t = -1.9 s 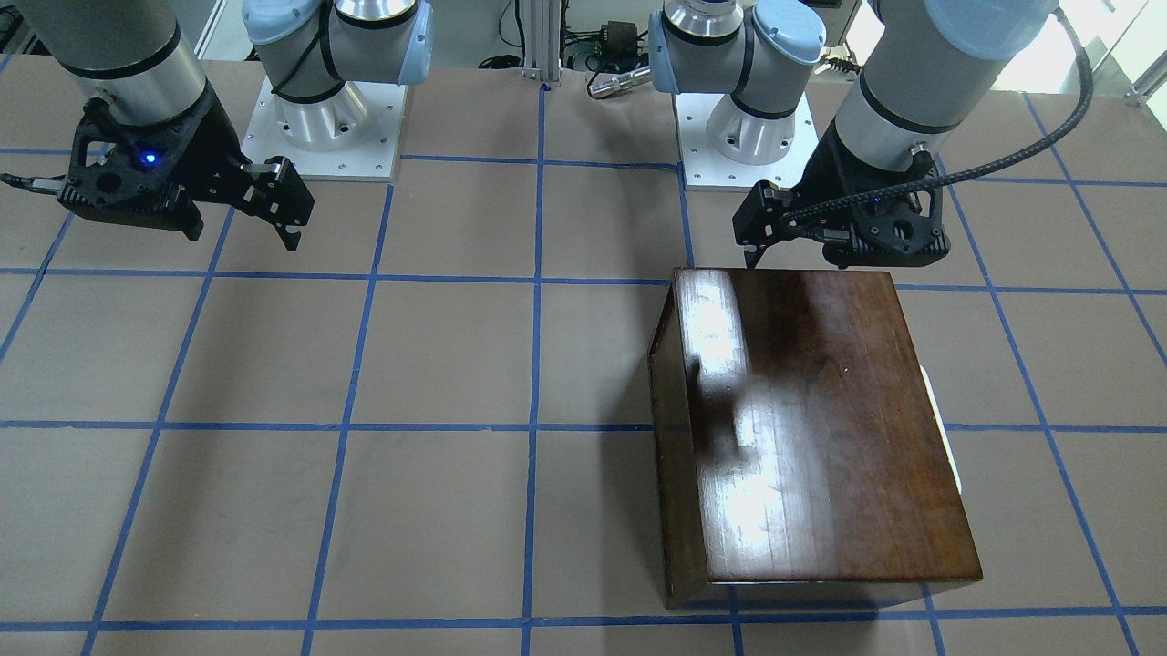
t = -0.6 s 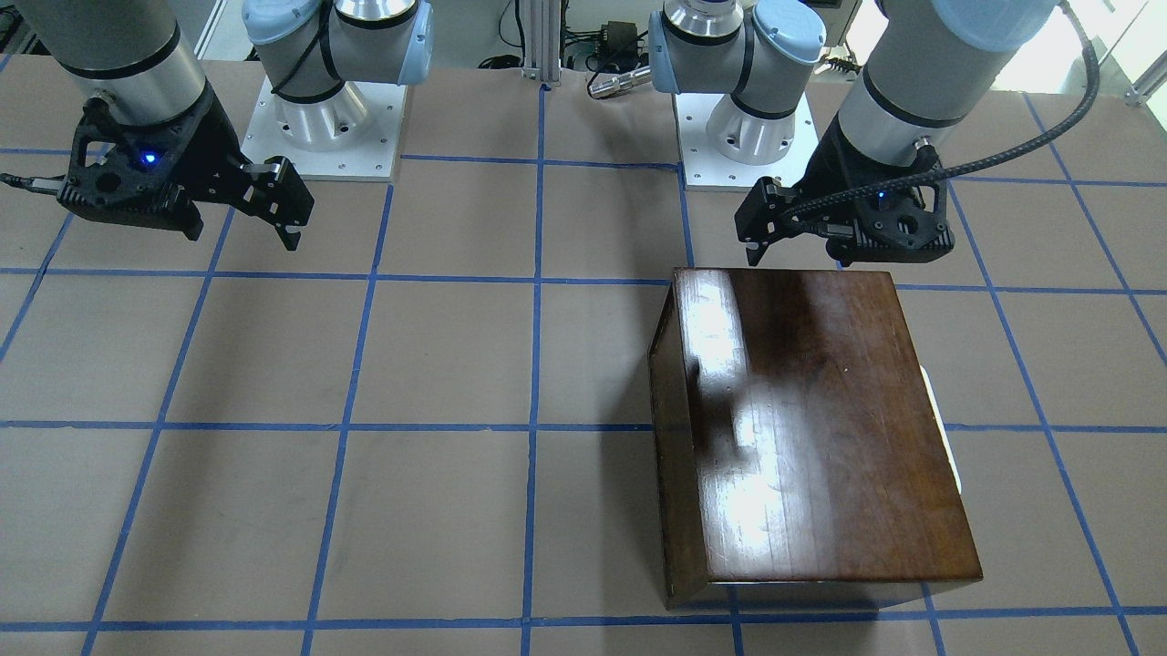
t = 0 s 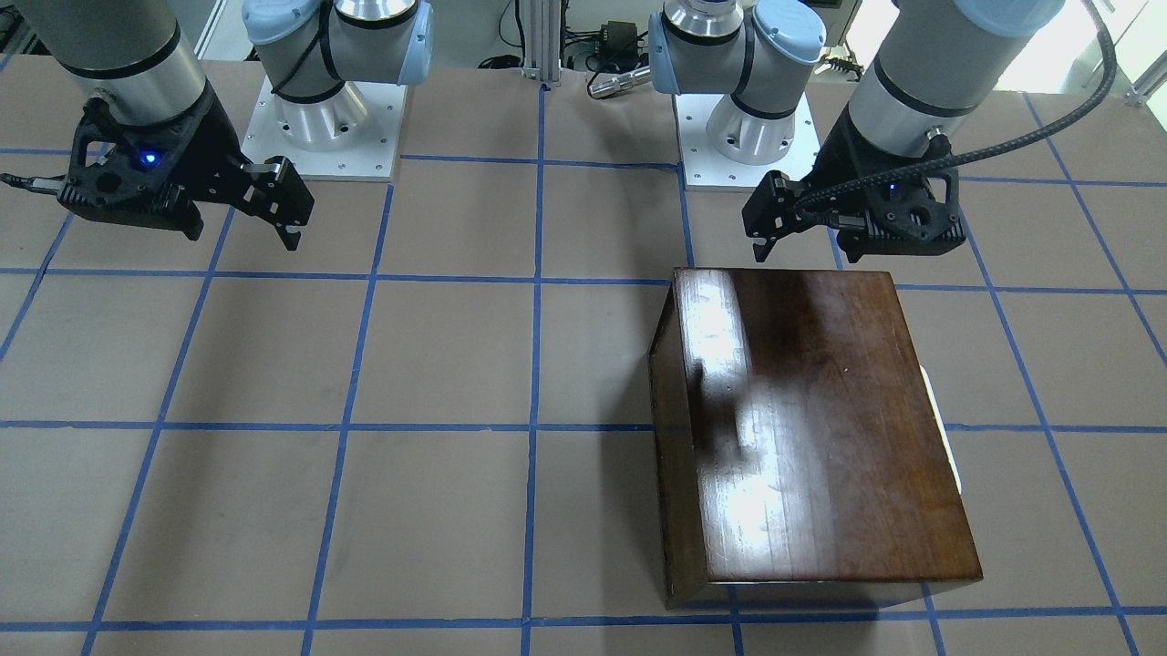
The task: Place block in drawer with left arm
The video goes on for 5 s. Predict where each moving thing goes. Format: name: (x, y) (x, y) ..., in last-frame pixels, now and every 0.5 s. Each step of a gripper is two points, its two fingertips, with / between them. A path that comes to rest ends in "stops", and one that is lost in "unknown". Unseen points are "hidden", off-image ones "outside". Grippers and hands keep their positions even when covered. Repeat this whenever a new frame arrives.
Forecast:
robot's left gripper: (843, 258)/(760, 257) (847, 259)/(763, 258) (853, 258)/(770, 259) (882, 264)/(797, 268) (926, 292)/(842, 303) (996, 319)/(916, 330) (1043, 352)/(967, 358) (1068, 380)/(997, 381) (1055, 417)/(987, 406) (1025, 435)/(962, 418) (1006, 442)/(948, 427)

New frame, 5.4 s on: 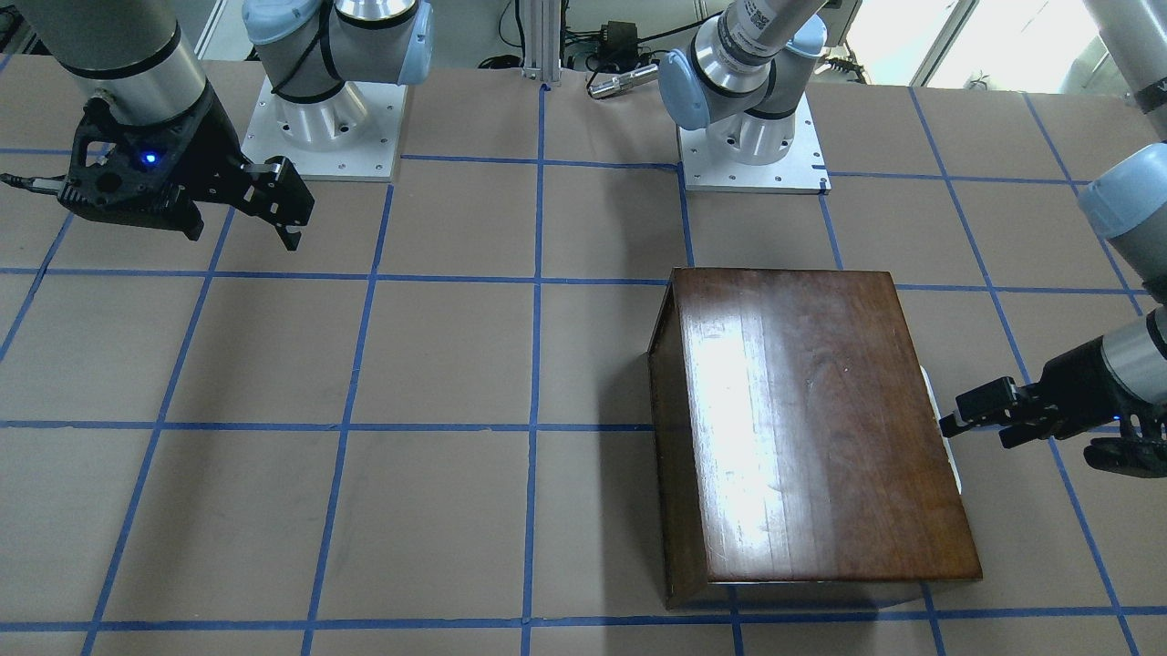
wooden drawer with white handle: (813, 430) (813, 430) (813, 430) (814, 430) (816, 430) (818, 430) (822, 430) (828, 430) (835, 430) (841, 430) (846, 430)

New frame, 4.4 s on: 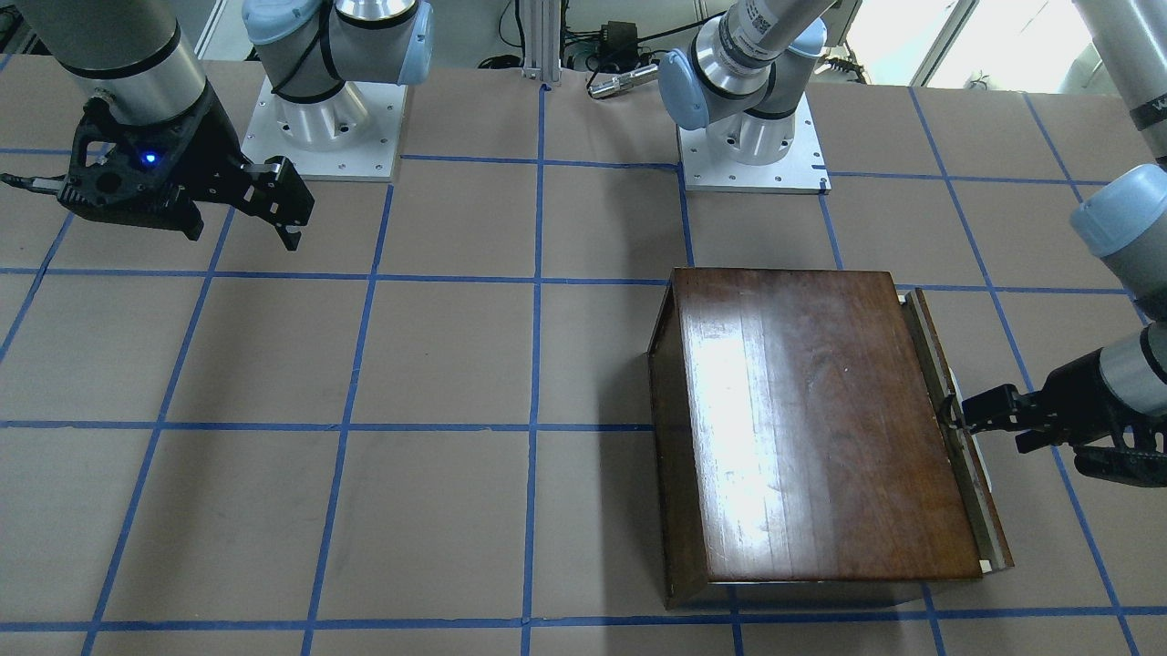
wooden drawer with white handle: (841, 430) (845, 430) (851, 430) (860, 431) (868, 432) (874, 432) (879, 432) (884, 432) (889, 432) (894, 432) (899, 432)
robot's left gripper: (1014, 445)/(953, 433) (1017, 445)/(956, 432) (1024, 444)/(962, 429) (1030, 445)/(969, 429) (1052, 455)/(989, 438) (1058, 460)/(995, 442) (1065, 461)/(1000, 442) (1074, 468)/(1009, 449) (1080, 470)/(1014, 451) (1090, 472)/(1023, 453) (1098, 476)/(1030, 455)

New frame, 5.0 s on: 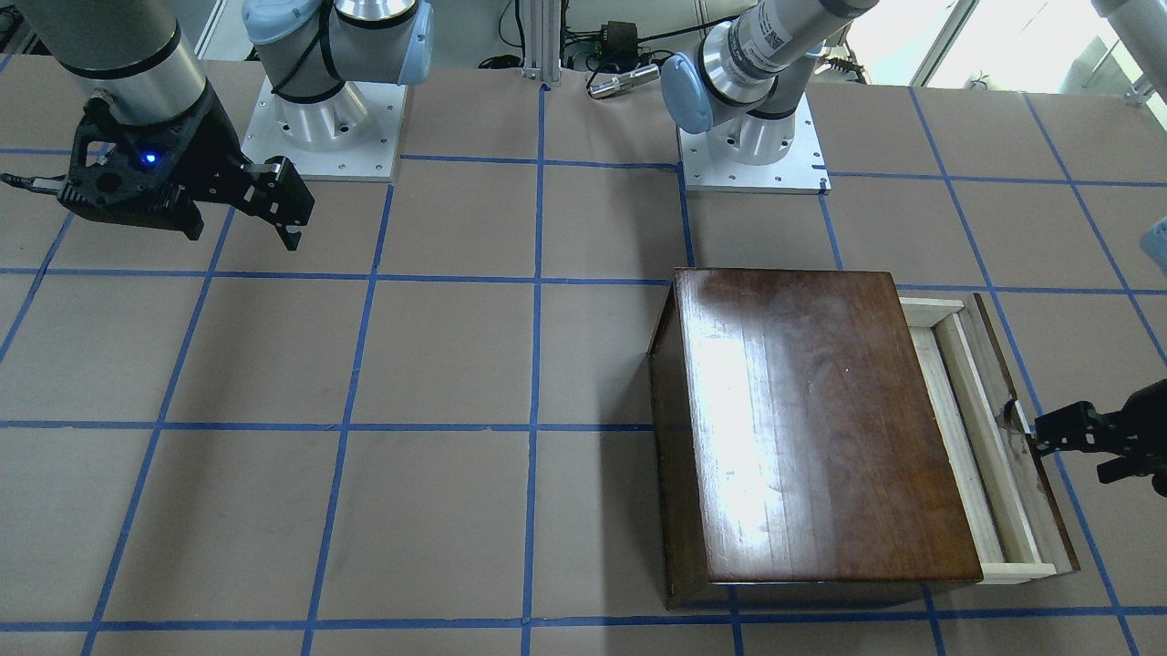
wooden drawer with white handle: (899, 432) (906, 433) (912, 434) (917, 434) stops
robot's left gripper: (1097, 475)/(1029, 455) (1108, 481)/(1038, 459) (1113, 480)/(1043, 457) (1125, 481)/(1053, 459) (1130, 483)/(1058, 460) (1149, 473)/(1075, 451) outside/(1157, 450) outside outside outside outside

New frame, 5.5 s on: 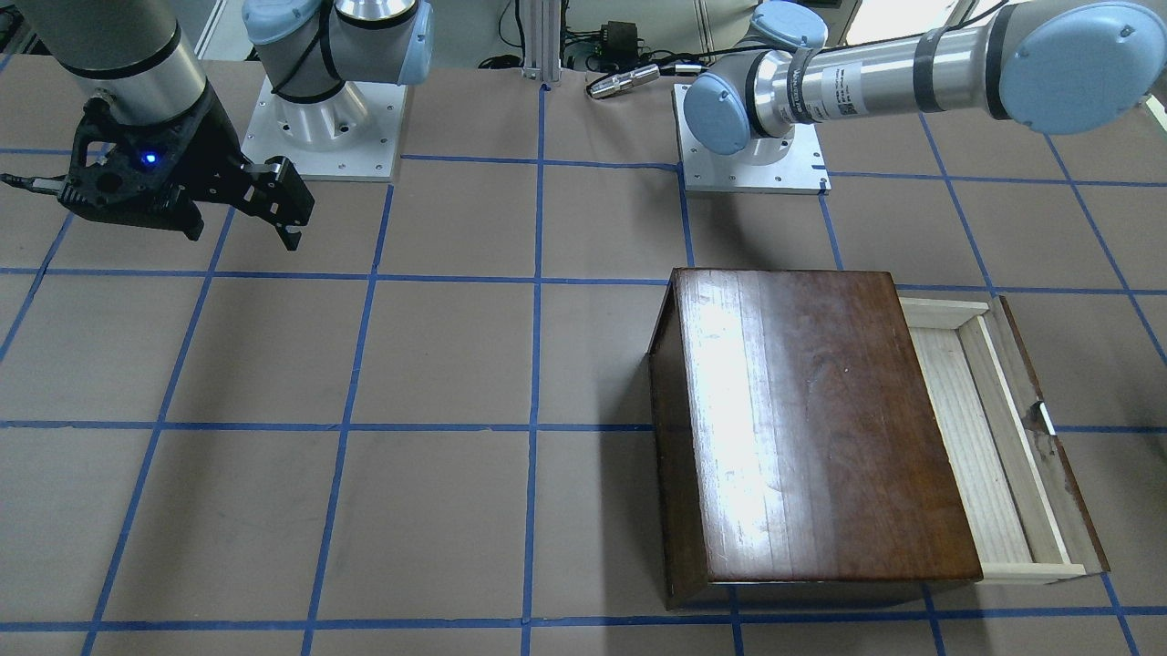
yellow block: hidden hidden hidden hidden hidden (1151, 397) (1102, 407) (1037, 420) (999, 430) (985, 438) (972, 445)
robot's left gripper: outside outside outside outside outside outside (1101, 400)/(1057, 400) (1043, 417)/(1002, 417) (1012, 437)/(972, 434) (993, 444)/(955, 441) (1001, 443)/(942, 438)

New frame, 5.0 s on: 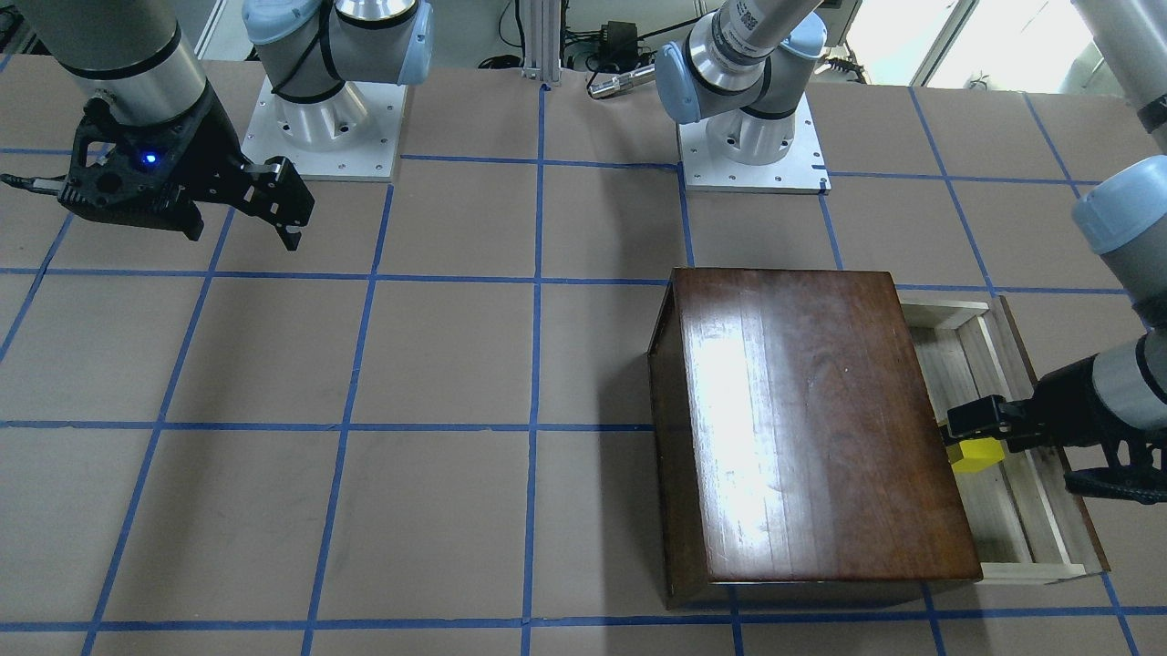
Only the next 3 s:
robot's left gripper: (999, 444)/(942, 439) (1034, 426)/(965, 421) (1055, 401)/(975, 403) (939, 366)/(851, 373) (904, 349)/(813, 356) (855, 316)/(769, 322) (837, 279)/(754, 284)

